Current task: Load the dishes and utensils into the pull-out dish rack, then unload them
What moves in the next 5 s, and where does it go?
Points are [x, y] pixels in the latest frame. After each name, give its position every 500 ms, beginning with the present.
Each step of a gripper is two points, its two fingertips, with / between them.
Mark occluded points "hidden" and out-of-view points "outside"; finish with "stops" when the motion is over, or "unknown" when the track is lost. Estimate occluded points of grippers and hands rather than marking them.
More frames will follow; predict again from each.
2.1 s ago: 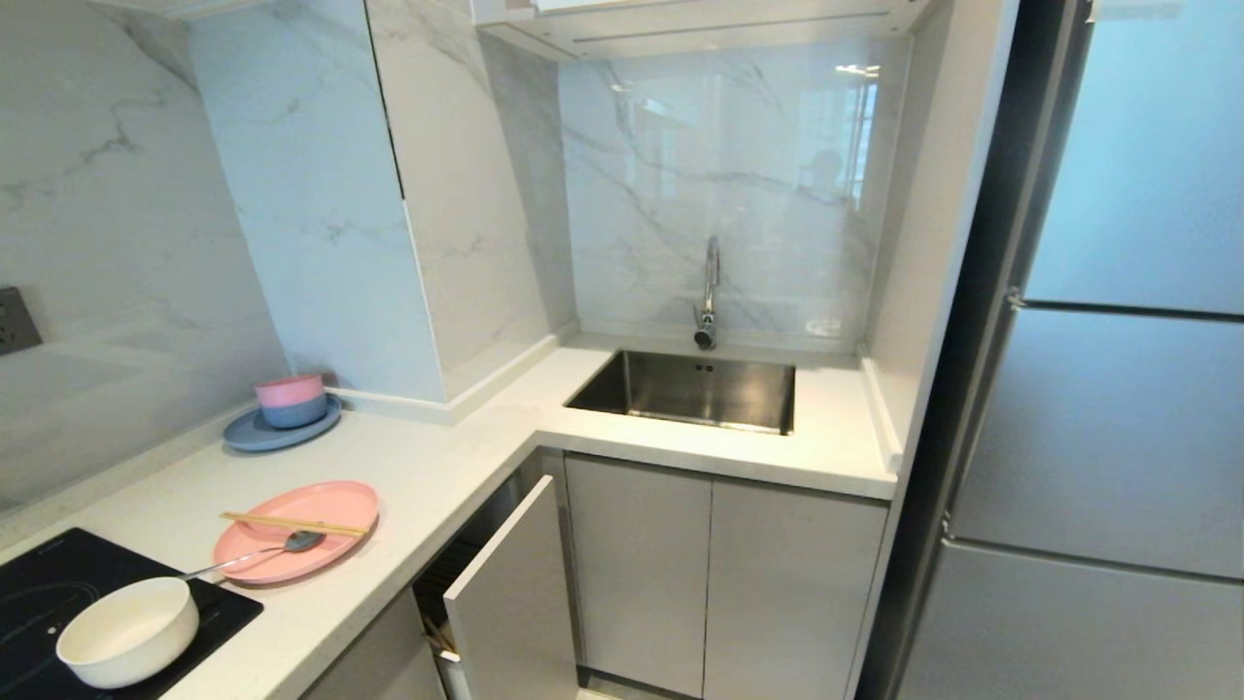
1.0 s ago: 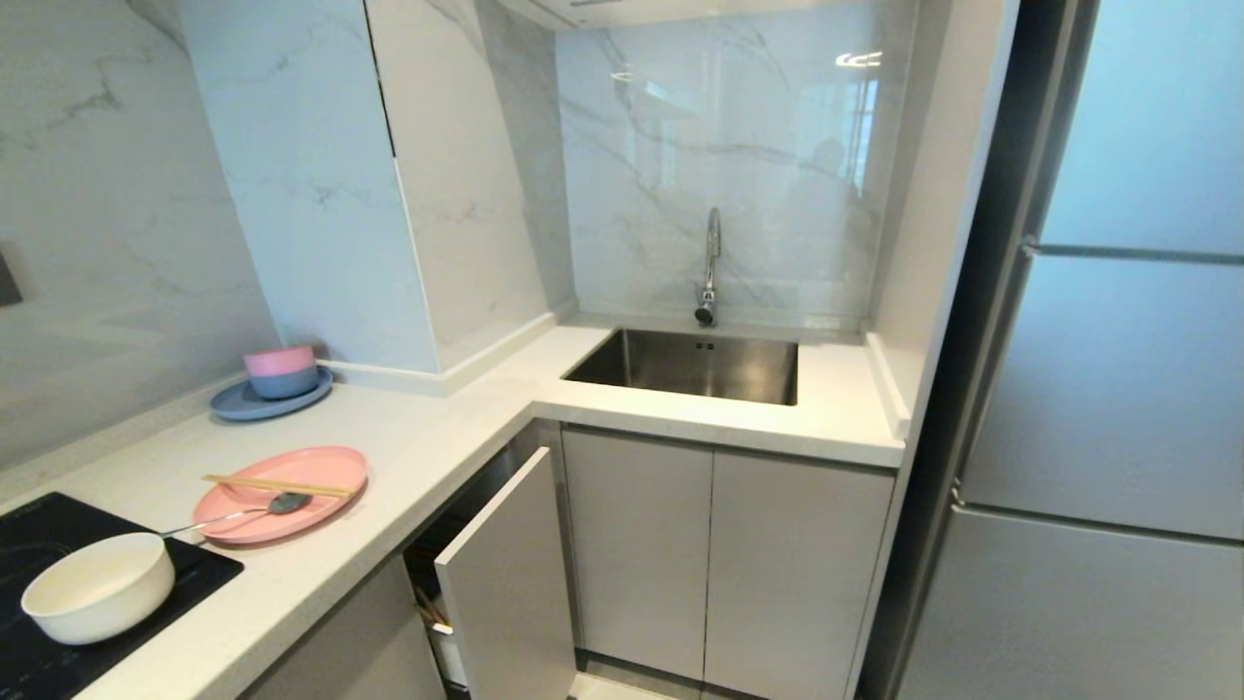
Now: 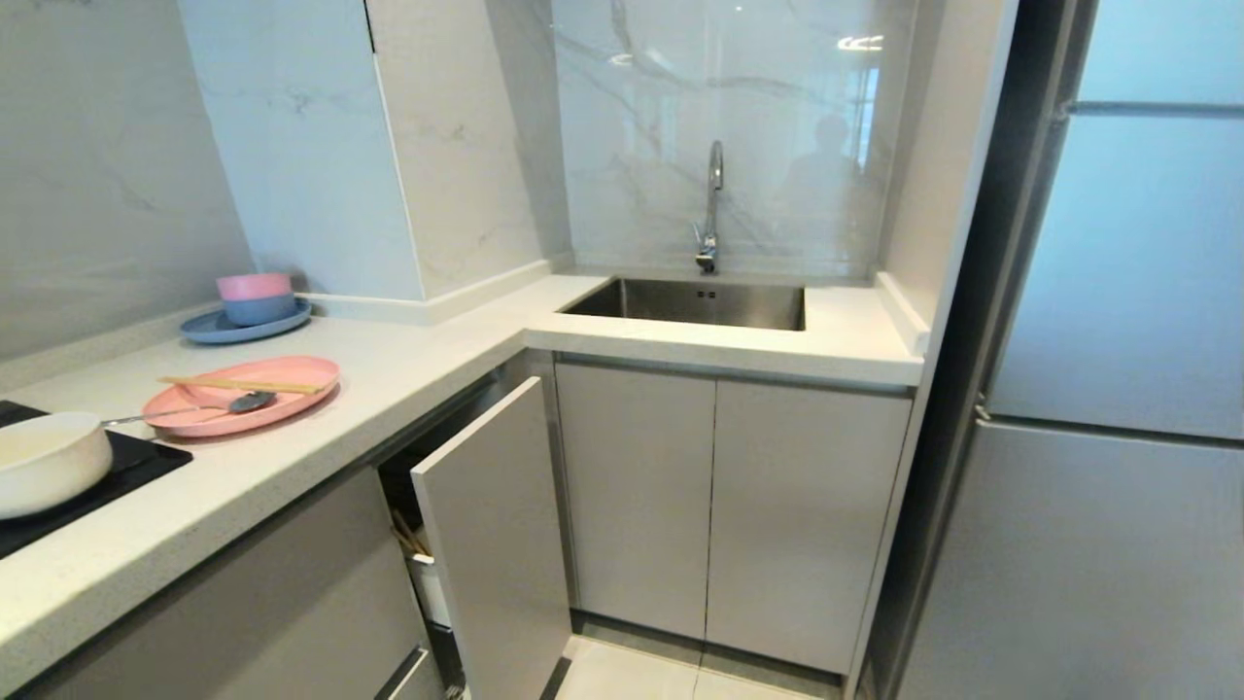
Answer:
robot's left gripper: outside outside outside outside outside [267, 195]/[269, 195] [387, 321]/[389, 321] [431, 381]/[432, 381] [444, 399]/[458, 402] [441, 403]/[488, 416] [446, 420]/[506, 435]

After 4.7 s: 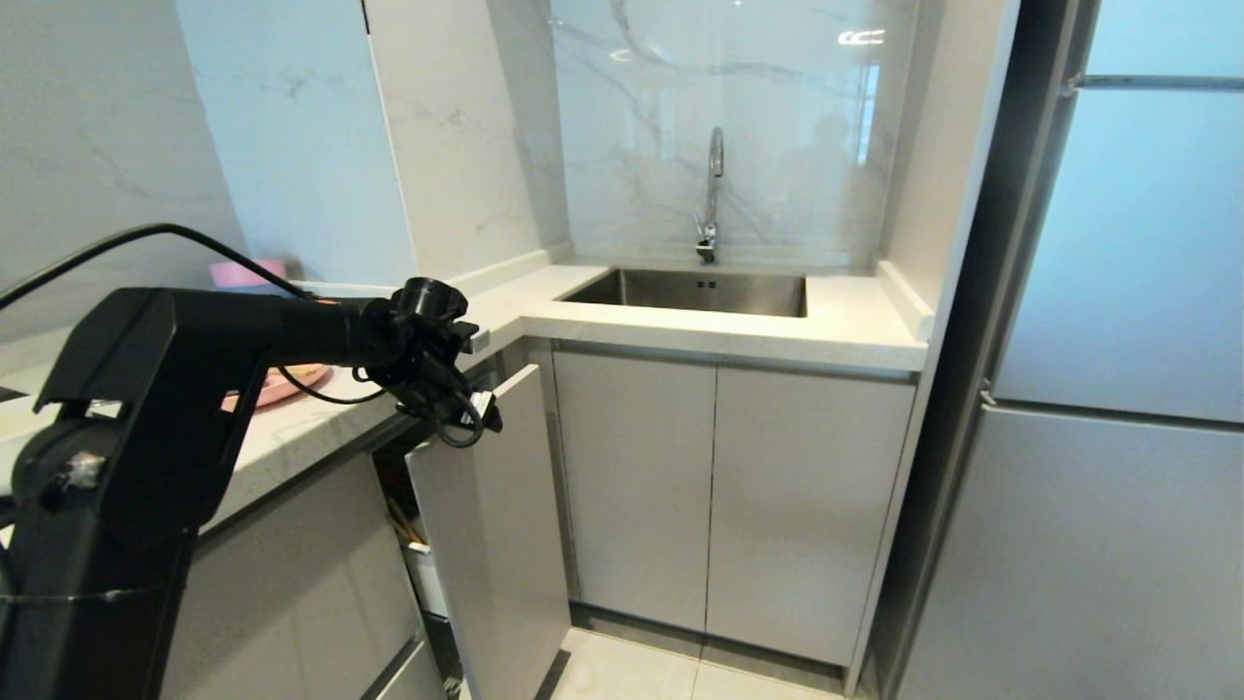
pull-out dish rack with gray front: [474, 539] [475, 539] [491, 543] [510, 547] [532, 552] [548, 557] [562, 561] [575, 565] stops
robot's left gripper: [441, 411]/[495, 427] [454, 425]/[516, 440] [480, 436]/[545, 450] [521, 438]/[588, 453] [559, 446]/[630, 466] [596, 452]/[668, 477] [630, 457]/[703, 487] [671, 464]/[747, 500] [700, 465]/[779, 505] [666, 446]/[746, 485] [657, 388]/[714, 409]

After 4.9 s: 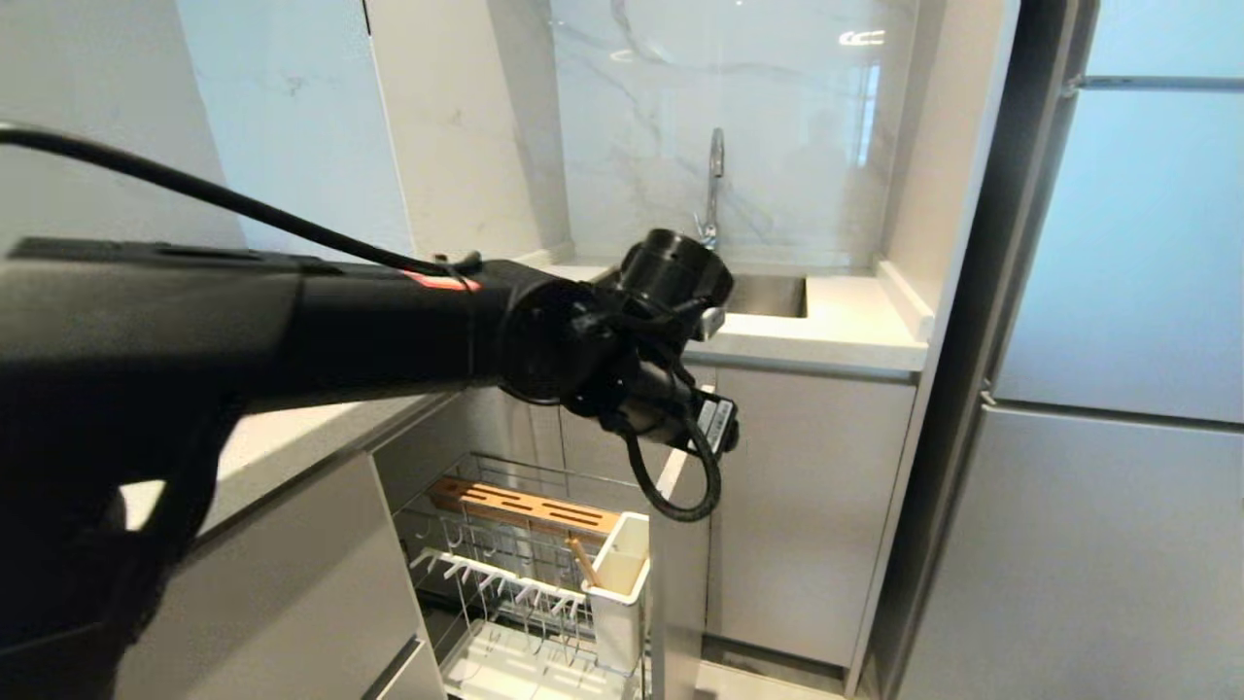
pull-out dish rack with gray front: [575, 564] [575, 564] [575, 564] [575, 564] [575, 564] [575, 564] [575, 564] [575, 564] [575, 563] [571, 549] [564, 529]
robot's left gripper: [660, 407]/[730, 434] [627, 347]/[629, 348] [295, 209]/[297, 209] outside outside outside outside stops

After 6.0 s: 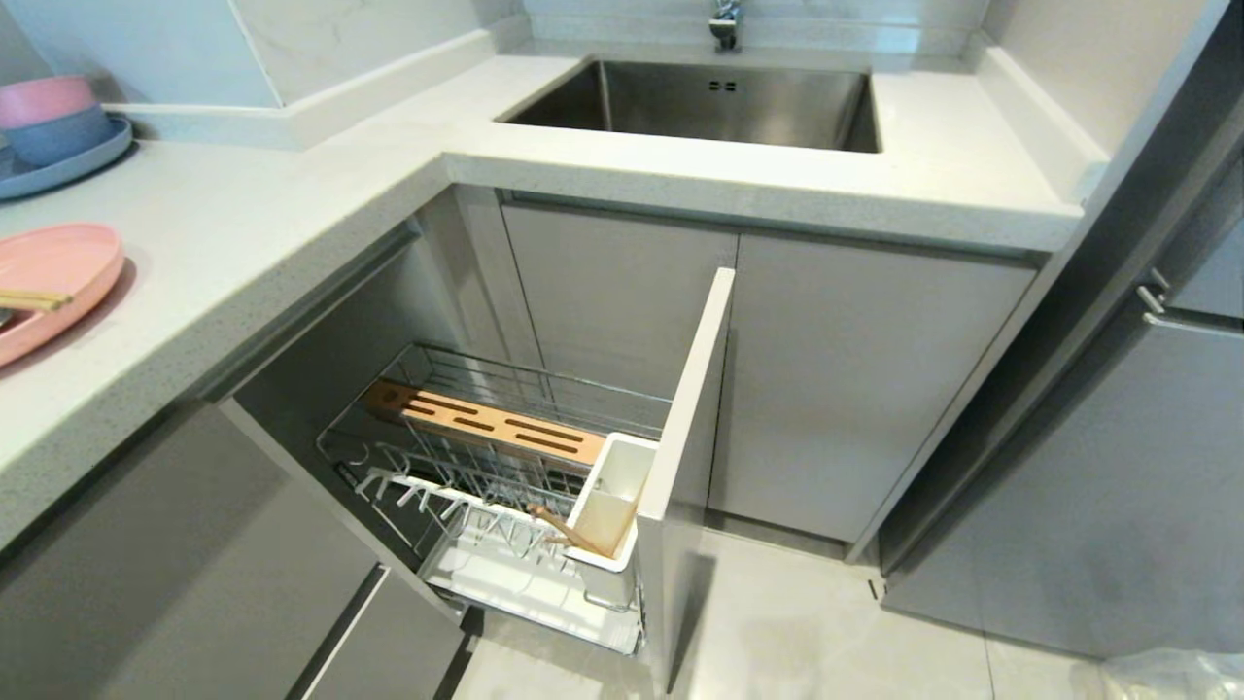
pull-out dish rack with gray front: [552, 484] [546, 466] [540, 453] stops

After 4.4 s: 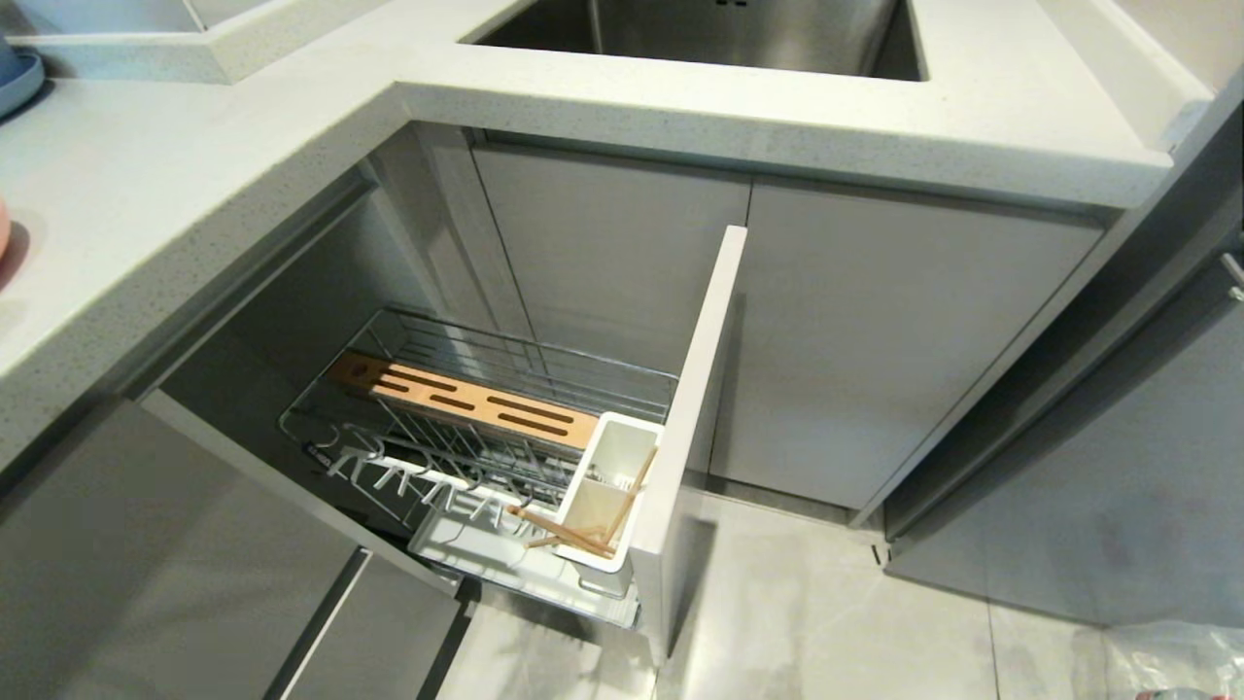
white bowl: hidden hidden hidden hidden hidden hidden hidden hidden hidden [23, 27] [177, 75]

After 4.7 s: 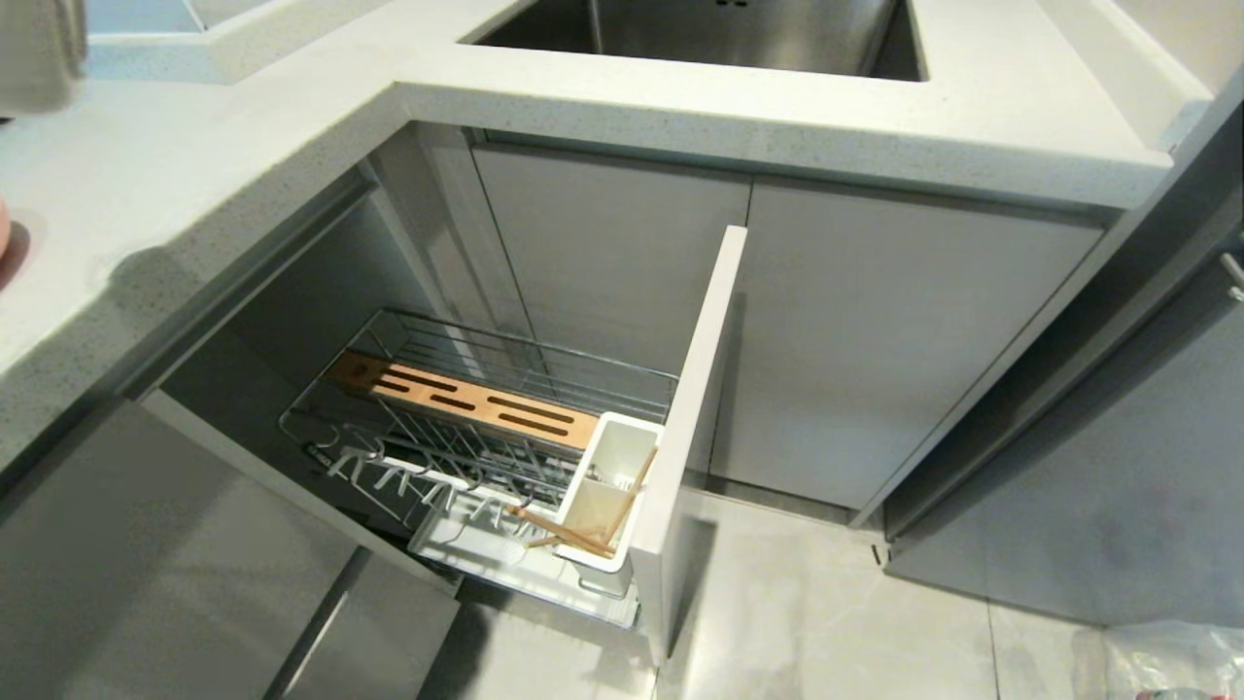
white bowl: [23, 27] [254, 99] [414, 156] [493, 204] [530, 241] [540, 266] [531, 270] [513, 268] [515, 280] [527, 303] [532, 330]
robot's left gripper: outside outside [387, 66]/[388, 64] [487, 149]/[488, 147] [533, 195]/[534, 194] [555, 226]/[556, 225] [554, 243]/[555, 243] [516, 221]/[517, 220] [513, 233]/[513, 231] [518, 257]/[519, 256] [524, 292]/[525, 291]

